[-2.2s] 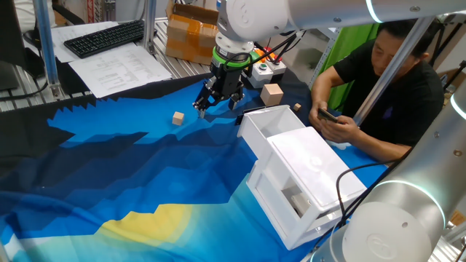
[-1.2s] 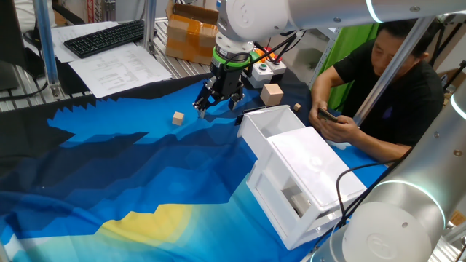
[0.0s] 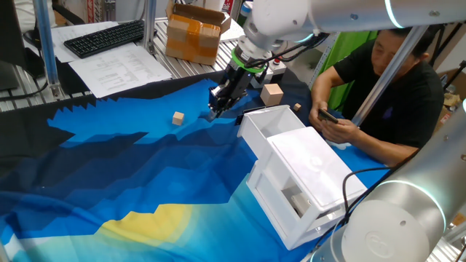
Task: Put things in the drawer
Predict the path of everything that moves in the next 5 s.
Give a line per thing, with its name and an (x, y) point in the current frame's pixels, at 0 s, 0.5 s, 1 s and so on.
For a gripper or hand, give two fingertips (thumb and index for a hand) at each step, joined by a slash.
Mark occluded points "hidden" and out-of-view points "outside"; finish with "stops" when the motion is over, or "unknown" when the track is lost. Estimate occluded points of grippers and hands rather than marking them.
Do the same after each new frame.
gripper: (209, 117)/(215, 115) (212, 115)/(212, 115) (200, 109)/(207, 107) (181, 105)/(192, 104) (173, 109)/(184, 107) (173, 113)/(184, 111) (174, 114)/(184, 112) (174, 116)/(185, 114) (172, 116)/(183, 115) (175, 115)/(180, 115) (169, 116)/(184, 115)

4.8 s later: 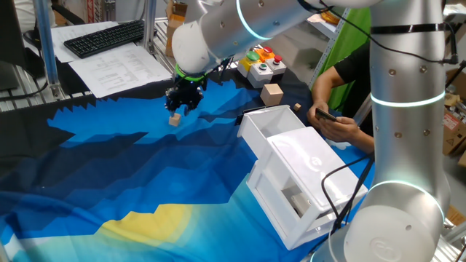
medium wooden cube: (175, 119) (175, 119) (175, 119) (178, 117) (186, 107) (200, 99) (207, 97) (213, 96) (217, 96) (218, 97) (225, 96)
white drawer with black handle: (279, 144) (279, 144) (279, 144) (279, 144) (279, 144) (277, 144) (267, 146) (257, 148) (250, 148) stops
white plastic drawer cabinet: (306, 186) (306, 186) (306, 186) (306, 186) (306, 186) (304, 186) (297, 187) (290, 187) (285, 187) stops
human hand on the right: (333, 118)/(320, 119) (333, 117)/(320, 119) (334, 116)/(320, 119) (334, 116)/(320, 119) (336, 118)/(320, 120) (335, 124)/(316, 127) (322, 132)/(307, 136) (309, 140)/(298, 145) (305, 149)/(297, 155) (324, 169)/(316, 179) (329, 191)/(317, 210)
gripper: (172, 115)/(181, 115) (168, 116)/(185, 115) (168, 117)/(184, 116) (171, 116)/(181, 116) (182, 103)/(192, 104) (200, 94)/(211, 94) (209, 95)/(220, 93) (211, 96)/(223, 93) (212, 97)/(223, 94) (211, 96)/(224, 94) (219, 95)/(231, 92)

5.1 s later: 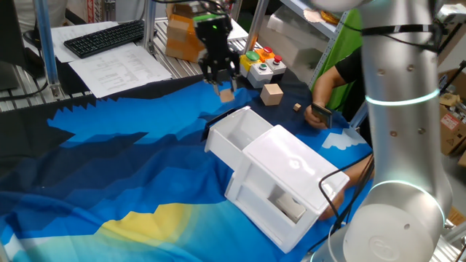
medium wooden cube: (226, 95) (232, 101) (232, 103) (230, 112) (216, 127) (213, 130) (213, 130) (213, 130) (213, 130) (213, 130) (217, 132)
white drawer with black handle: (250, 148) (241, 143) (237, 141) (236, 140) (236, 140) (236, 140) (236, 140) (236, 140) (236, 140) (236, 140) (240, 143)
white plastic drawer cabinet: (285, 187) (277, 179) (273, 172) stops
human hand on the right: (329, 196)/(317, 217) (319, 194)/(309, 209) (317, 190)/(306, 207) (320, 181)/(311, 199) (320, 180)/(313, 198) (321, 178)/(313, 195) (321, 174)/(314, 192) stops
gripper: (220, 95)/(232, 92) (226, 101)/(238, 98) (225, 104)/(237, 101) (225, 107)/(237, 105) (222, 110)/(242, 107) (221, 107)/(241, 106) (219, 102)/(237, 103) (211, 97)/(215, 97) (192, 100)/(192, 100) (189, 108)/(189, 108) (192, 116)/(192, 116)

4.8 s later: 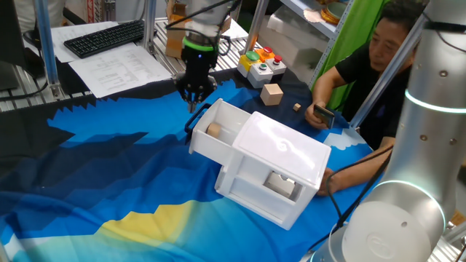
medium wooden cube: (213, 130) (222, 135) (229, 138) hidden hidden hidden hidden hidden hidden hidden hidden
white drawer with black handle: (236, 140) (245, 146) (253, 150) (260, 154) (267, 158) (272, 160) (273, 161) (273, 161) (273, 161) (273, 161) (277, 163)
gripper: (190, 112)/(190, 112) (195, 119)/(195, 119) (205, 124)/(205, 124) (215, 127)/(215, 127) (229, 128)/(229, 128) (232, 129)/(232, 129) (233, 129)/(233, 129) (233, 129)/(233, 129) (233, 129)/(233, 129) (233, 130)/(233, 130) (240, 131)/(240, 131)

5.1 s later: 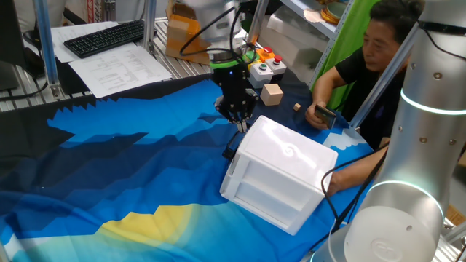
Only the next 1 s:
gripper: (243, 132)/(243, 132) (238, 129)/(238, 129) (227, 121)/(227, 121)

